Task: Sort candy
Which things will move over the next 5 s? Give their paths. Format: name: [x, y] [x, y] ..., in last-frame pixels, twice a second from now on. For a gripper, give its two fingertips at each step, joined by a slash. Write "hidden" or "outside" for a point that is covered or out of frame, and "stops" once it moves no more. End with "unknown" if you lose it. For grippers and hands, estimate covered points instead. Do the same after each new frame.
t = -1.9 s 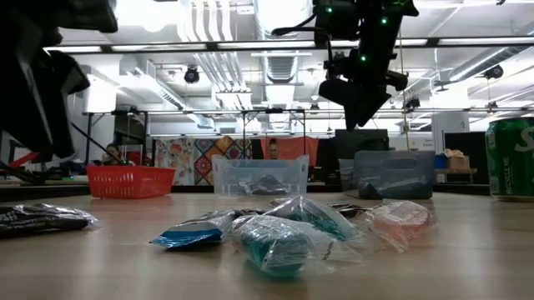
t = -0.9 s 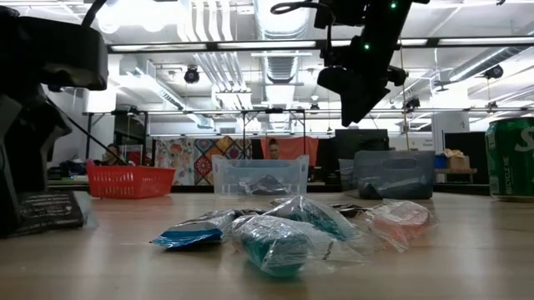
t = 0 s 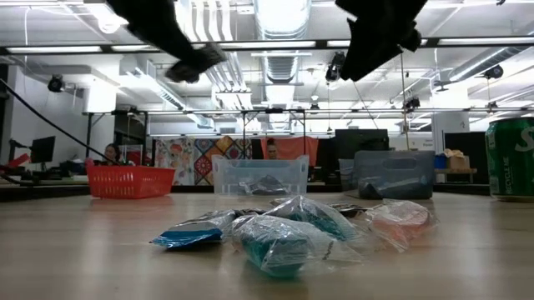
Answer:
dark brown wrapped candy bar: [196, 63] [238, 119] [244, 169] [244, 186] stops
red candy in clear wrapper: hidden hidden hidden hidden hidden hidden hidden [490, 50] [370, 43] [318, 14] [310, 16]
robot's left gripper: [198, 64]/[198, 64] [239, 120]/[240, 120] [242, 142]/[246, 143] [255, 120]/[259, 120] [266, 104]/[268, 103] [267, 102]/[269, 101] [269, 99]/[270, 96] [262, 94]/[262, 89] [248, 23]/[239, 12] outside outside
robot's right gripper: [345, 80]/[353, 81] [360, 64]/[368, 69] [375, 74]/[384, 80] [463, 97]/[465, 108] outside outside outside [494, 62]/[494, 63] [361, 50]/[361, 51] [307, 15]/[307, 16] [300, 12]/[300, 13]

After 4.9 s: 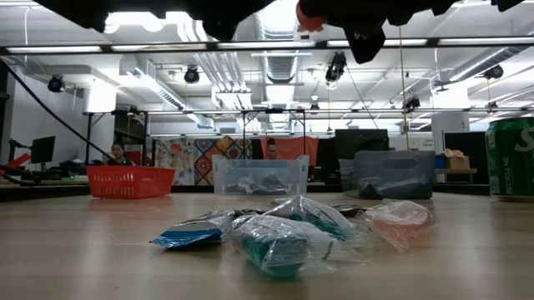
red candy in clear wrapper: [310, 15] [310, 18] [308, 20] [285, 36] [201, 104] [136, 160] [140, 165] hidden hidden hidden hidden
robot's left gripper: outside outside outside [289, 3]/[289, 3] [176, 108]/[176, 109] [145, 154]/[145, 154] [147, 151]/[150, 153] [173, 129]/[177, 129] [185, 107]/[189, 107] [186, 109]/[189, 109] [187, 120]/[190, 120]
robot's right gripper: [301, 13]/[301, 14] [301, 13]/[301, 14] [301, 14]/[301, 14] [300, 2]/[300, 22] outside/[301, 17] outside/[302, 21] [301, 19]/[306, 48] [299, 92]/[311, 110] [288, 160]/[305, 161] [285, 189]/[305, 187] [291, 220]/[308, 213]

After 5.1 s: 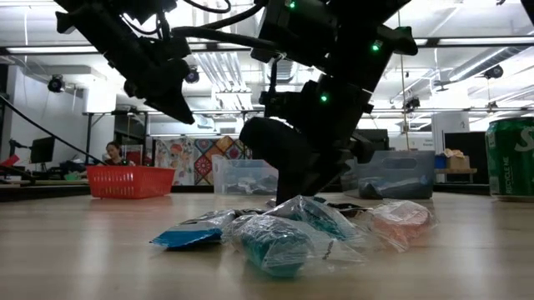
blue and silver wrapped candy: [296, 203] [294, 195] [326, 120] [383, 125] [378, 156] [384, 182] stops
robot's left gripper: [187, 120]/[191, 120] [190, 117]/[194, 118] [191, 111]/[194, 111] [192, 110]/[195, 109] [191, 113]/[193, 111] [157, 103]/[155, 94] [22, 66]/[7, 40] outside outside outside outside
robot's right gripper: [292, 219]/[306, 214] [291, 196]/[292, 196] [323, 114]/[323, 114] [387, 130]/[390, 129] [373, 136]/[385, 130] [341, 100]/[351, 101] [344, 93]/[352, 98] [348, 87]/[355, 93] [351, 90]/[358, 97] [365, 115]/[372, 120] [364, 117]/[371, 121]

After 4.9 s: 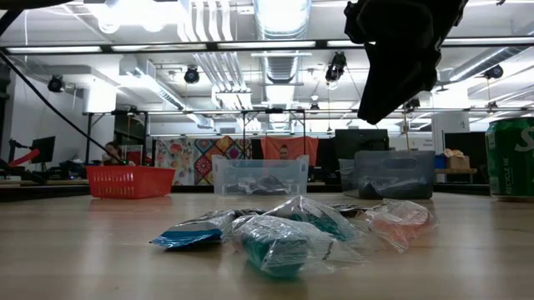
dark brown wrapped candy bar: hidden [7, 140] [189, 72] [244, 104] [244, 149] [248, 183] stops
robot's left gripper: outside outside [184, 75]/[184, 75] [242, 108]/[242, 108] [235, 127]/[239, 128] [238, 126]/[243, 125] [243, 98]/[243, 96] [243, 94]/[243, 93] [246, 89]/[245, 87] [251, 12]/outside outside
robot's right gripper: [364, 117]/[371, 121] [366, 113]/[372, 118] [353, 100]/[361, 106] [340, 91]/[349, 98] [341, 91]/[351, 99] [369, 84]/[379, 103] outside outside outside [513, 103]/[513, 104] outside

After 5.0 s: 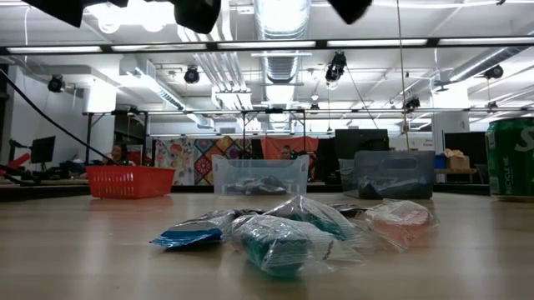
green candy in clear wrapper: hidden hidden [249, 2] [205, 67] [163, 119] [131, 153] [132, 158] [132, 163] stops
brown wrapped chocolate candy: [344, 211] [344, 211] [344, 211] [344, 211] [344, 211] [344, 211] hidden hidden hidden [298, 193] [276, 141]
pink candy in clear wrapper: [400, 223] [400, 223] [400, 223] [400, 223] [400, 223] [401, 223] [408, 223] [415, 223] stops
robot's left gripper: outside outside outside [225, 29]/[225, 29] [133, 123]/[133, 123] [132, 131]/[136, 133] [153, 120]/[157, 122] [145, 96]/[136, 96] [153, 113]/[145, 114] [156, 105]/[148, 104] [135, 57]/[121, 48]
robot's right gripper: outside outside outside outside outside/[268, 4] outside/[274, 19] [341, 82]/[348, 97] [352, 187]/[338, 182] [320, 222]/[317, 216] [315, 211]/[314, 211] [280, 132]/[280, 132]

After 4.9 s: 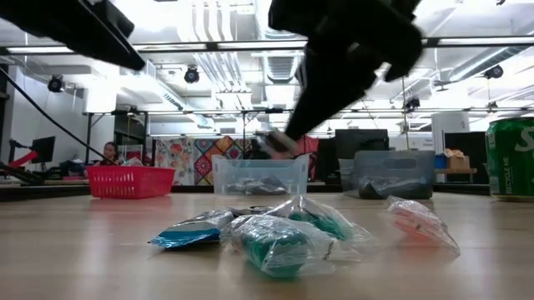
brown wrapped chocolate candy: [277, 143] [273, 131] [281, 153] [276, 159] [270, 180] stops
red candy in clear wrapper: hidden hidden hidden hidden hidden hidden hidden [122, 151] [117, 161] stops
robot's left gripper: [141, 67]/[129, 61] [64, 38]/[41, 22] outside outside outside outside [124, 106]/[124, 106] [112, 138]/[115, 142] [125, 138]/[128, 144] [129, 87]/[119, 90] [139, 71]/[133, 74]
robot's right gripper: [289, 144]/[289, 144] [268, 118]/[268, 118] [285, 154]/[288, 153] [275, 149]/[285, 148] [270, 147]/[279, 146] [264, 121]/[271, 122] [265, 85]/[270, 93] [282, 55]/[284, 73] [324, 75]/[327, 94] [448, 132]/[409, 138] [429, 227]/[395, 212]

